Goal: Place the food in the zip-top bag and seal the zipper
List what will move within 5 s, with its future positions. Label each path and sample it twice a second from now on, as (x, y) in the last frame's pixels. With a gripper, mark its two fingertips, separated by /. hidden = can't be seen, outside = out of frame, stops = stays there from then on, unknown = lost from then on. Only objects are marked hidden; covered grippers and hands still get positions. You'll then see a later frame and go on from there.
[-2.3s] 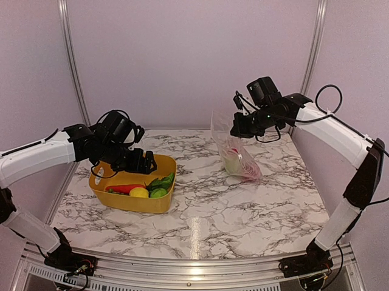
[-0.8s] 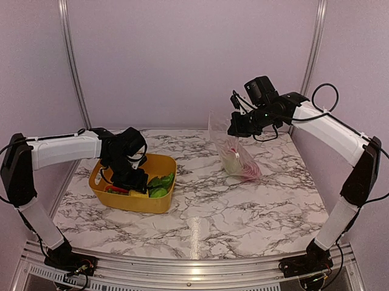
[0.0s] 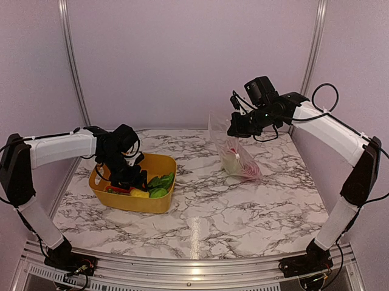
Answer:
clear zip-top bag: (233, 150) (233, 150) (232, 150) (232, 150) (232, 150) (232, 150) (233, 150) (232, 150) (227, 152) (211, 154) (211, 151)
yellow lemon: (139, 196) (139, 196) (139, 196) (139, 196) (139, 195) (141, 187) (148, 169) (161, 146) (189, 123) (210, 119) (209, 133)
green pear: (232, 164) (232, 164) (232, 164) (232, 164) (232, 164) (232, 164) (232, 164) (231, 164) (225, 166) (201, 170) (203, 171)
dark red round fruit: (250, 170) (250, 170) (250, 170) (250, 170) (250, 170) (250, 170) (250, 170) (250, 170) (243, 173) (216, 183) (220, 181)
red apple: (233, 157) (233, 157) (233, 157) (233, 157) (233, 157) (233, 157) (233, 157) (233, 157) (225, 160) (199, 165) (202, 164)
robot's left gripper: (129, 188)/(146, 190) (131, 192)/(146, 193) (130, 184)/(140, 185) (129, 180)/(146, 180) (130, 194)/(145, 196) (132, 187)/(145, 189) (136, 164)/(149, 164) (151, 140)/(162, 135) (184, 123)/(193, 116) (197, 119)/(208, 113) (199, 133)/(212, 129)
robot's right gripper: (229, 133)/(229, 133) (228, 133)/(228, 133) (228, 134)/(228, 134) (228, 133)/(228, 133) (228, 134)/(228, 134) (228, 135)/(228, 135) (229, 135)/(229, 135) (230, 135)/(230, 135) (226, 136)/(226, 136) (222, 126)/(222, 126) (219, 122)/(219, 122)

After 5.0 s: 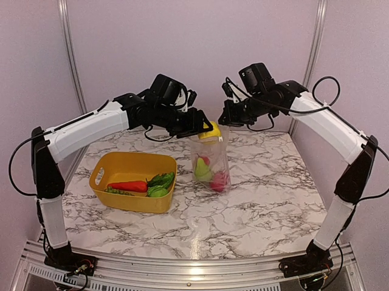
clear zip-top bag: (210, 152) (218, 149) (219, 148) (226, 141) (231, 140) (232, 147) stops
yellow lemon: (209, 132) (210, 144) (222, 157) (230, 152) (234, 149) (234, 152) stops
carrot with green leaves: (138, 184) (138, 184) (138, 184) (138, 184) (138, 184) (138, 184) (138, 184) (138, 185) (137, 184) (138, 169) (145, 141)
green pear: (202, 171) (213, 167) (213, 170) (219, 163) (225, 162) (228, 167) stops
dark red round fruit: (219, 181) (231, 172) (230, 176) (235, 171) (241, 166) stops
red apple: (202, 164) (212, 162) (212, 164) (217, 157) (222, 155) (222, 159) stops
robot's left gripper: (198, 133)/(212, 129) (196, 140)/(215, 136) (177, 106)/(200, 97) (148, 143)/(174, 146) (130, 159)/(150, 164) (131, 172)/(145, 182) (130, 175)/(141, 187) (133, 181)/(143, 193) (141, 181)/(148, 189) (139, 170)/(146, 178) (139, 142)/(149, 147)
robot's right gripper: (219, 122)/(219, 122) (216, 121)/(216, 121) (224, 122)/(224, 122) (236, 116)/(236, 116) (237, 129)/(237, 129) (234, 129)/(234, 129) (233, 129)/(233, 129) (233, 129)/(233, 129) (233, 130)/(233, 130) (233, 131)/(233, 131) (229, 132)/(229, 132)

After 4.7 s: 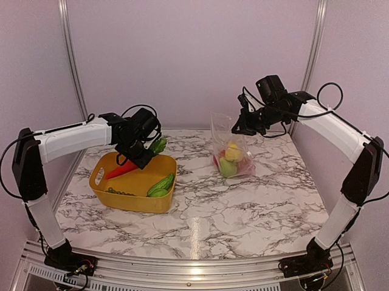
clear zip-top bag: (231, 147) (227, 149) (225, 151) (225, 152) (220, 152) (219, 152) (219, 152) (218, 151) (217, 151) (218, 146) (219, 145)
yellow lemon: (234, 152) (231, 155) (229, 156) (229, 156) (223, 159) (218, 161) (222, 158) (222, 158) (222, 157) (221, 153) (219, 152)
carrot with green leaves: (138, 159) (151, 124) (184, 89) (198, 94) (211, 119) (218, 139) (218, 153) stops
green pear: (228, 167) (226, 168) (224, 170) (224, 170) (214, 171) (213, 174) (210, 169) (210, 170) (209, 171) (206, 164) (206, 164)
dark red round fruit: (244, 165) (243, 166) (242, 168) (242, 169) (231, 176) (230, 176) (229, 175) (229, 175) (229, 175) (222, 176) (223, 176)
red apple: (222, 159) (222, 160) (222, 161) (222, 161) (212, 165) (207, 167) (209, 162) (209, 163) (209, 163) (204, 158) (203, 158)
robot's left gripper: (138, 157)/(147, 164) (145, 127)/(156, 130) (185, 91)/(194, 90) (198, 95)/(206, 90) (207, 119)/(215, 112) (213, 141)/(225, 130) (202, 125)/(226, 112) (188, 119)/(196, 116) (192, 141)/(200, 139) (208, 127)/(208, 127) (210, 127)/(211, 127)
robot's right gripper: (232, 131)/(232, 131) (225, 132)/(225, 132) (221, 133)/(221, 133) (221, 133)/(221, 133) (222, 124)/(222, 124) (220, 120)/(220, 120) (222, 119)/(222, 119) (220, 123)/(220, 123) (219, 124)/(219, 124) (224, 123)/(224, 123) (233, 111)/(233, 111)

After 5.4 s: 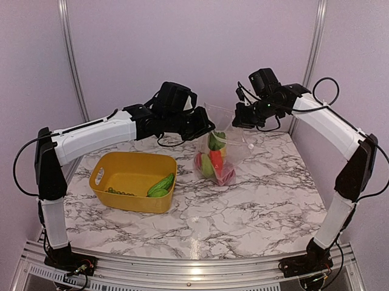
clear zip-top bag: (220, 145) (233, 138) (240, 142) (239, 148) (238, 149) (238, 149) (238, 149) (237, 150) stops
yellow lemon: (219, 153) (232, 146) (244, 150) (247, 155) stops
carrot with green leaves: (217, 158) (226, 150) (234, 155) (235, 161) (234, 161) (234, 161) (234, 161) (233, 161) (233, 162) stops
green apple: (159, 195) (159, 195) (159, 195) (159, 195) (159, 195) (159, 195) (158, 195) (156, 197) (159, 193) (165, 179) (178, 140)
green pear: (207, 166) (221, 161) hidden hidden hidden hidden hidden hidden hidden hidden hidden
dark red round fruit: (226, 175) (239, 168) (252, 167) (255, 169) stops
red apple: (204, 161) hidden hidden hidden hidden hidden hidden (236, 155) stops
robot's left gripper: (212, 127)/(213, 127) (195, 125)/(209, 119) (139, 139)/(157, 138) (144, 181)/(161, 184) (147, 193)/(165, 194) (152, 192)/(164, 192) (154, 180)/(166, 181) (147, 189)/(166, 190) (151, 196)/(167, 196) (153, 180)/(168, 180) (162, 147)/(177, 145)
robot's right gripper: (234, 124)/(234, 124) (237, 114)/(237, 114) (242, 120)/(242, 120) (236, 124)/(236, 124) (235, 125)/(235, 125) (235, 125)/(235, 125) (235, 125)/(235, 125) (235, 127)/(235, 127) stops

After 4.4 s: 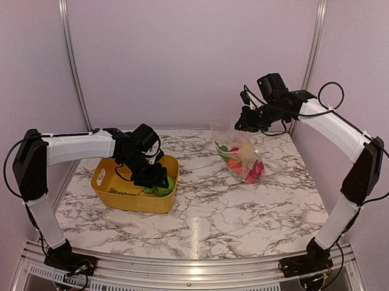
clear zip-top bag: (237, 150) (236, 151) (234, 154) (233, 154) (233, 155) (230, 155) (227, 155) (227, 155) (229, 154) (231, 152) (229, 156)
yellow lemon: (247, 155) (246, 155) (244, 157) (243, 158) (243, 159) (241, 160) (239, 161) (239, 161) (241, 161) (243, 161) (240, 164)
carrot with green leaves: (233, 162) (232, 164) (230, 166) (228, 167) (226, 167) (224, 168) (222, 169) (222, 169) (224, 169) (225, 170) (223, 173)
green apple: (163, 187) (174, 147) (198, 113) (217, 117) (221, 132) (223, 144) (224, 154) (224, 154) (226, 156) (228, 158) (224, 161)
dark red round fruit: (255, 169) (254, 170) (253, 172) (251, 173) (248, 175) (246, 176) (245, 178) (245, 178) (246, 178) (247, 179) (244, 181)
robot's left gripper: (152, 186)/(167, 187) (159, 153)/(174, 152) (187, 120)/(198, 114) (214, 125)/(227, 121) (210, 138)/(224, 135) (207, 136)/(230, 131) (204, 125)/(228, 118) (183, 102)/(206, 103) (153, 134)/(175, 141) (149, 160)/(163, 168) (154, 172)/(165, 180)
robot's right gripper: (235, 127)/(235, 127) (235, 129)/(235, 129) (231, 132)/(231, 132) (232, 129)/(232, 129) (232, 128)/(232, 128) (231, 126)/(231, 126) (231, 126)/(231, 126) (231, 126)/(231, 126) (248, 110)/(248, 110) (235, 123)/(235, 123) (232, 128)/(232, 128)

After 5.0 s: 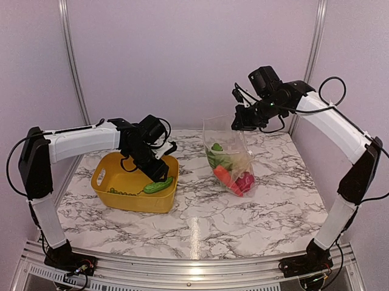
clear zip-top bag: (229, 156) (229, 156) (229, 156) (229, 156) (229, 156) (228, 156) (226, 157) (224, 157) (223, 158) (225, 160) (228, 165)
yellow lemon: (240, 164) (240, 164) (240, 164) (240, 164) (240, 164) (239, 164) hidden hidden hidden hidden (228, 169)
carrot with green leaves: (223, 173) (224, 173) (224, 173) (224, 173) (224, 173) (222, 173) (220, 173) (217, 173) (215, 173) (216, 176) (219, 183)
green apple: (224, 161) (225, 161) (225, 161) (225, 161) (225, 161) (223, 162) (221, 162) (221, 163) (220, 163) (220, 166) (221, 173)
green cucumber: (158, 185) (158, 185) (158, 185) (158, 185) (155, 175) (161, 144) (177, 134) (196, 148) (215, 163) (223, 171) (223, 177)
dark red round fruit: (244, 181) (244, 181) (244, 181) (244, 181) (244, 181) (244, 181) (242, 182) (240, 182) (237, 183) (237, 185) (240, 192)
robot's left gripper: (154, 172)/(165, 180) (156, 175)/(166, 184) (160, 176)/(169, 184) (161, 177)/(169, 184) (160, 168)/(165, 172) (157, 132)/(164, 134) (182, 95)/(187, 95) (204, 96)/(209, 95) (199, 117)/(217, 111) (184, 86)/(206, 83) (184, 119)/(205, 141)
robot's right gripper: (232, 128)/(232, 128) (233, 129)/(233, 129) (233, 128)/(233, 128) (233, 128)/(233, 128) (233, 129)/(233, 129) (230, 128)/(230, 128) (227, 128)/(227, 128) (225, 125)/(225, 125) (225, 125)/(225, 125) (227, 127)/(227, 127) (231, 137)/(231, 137)

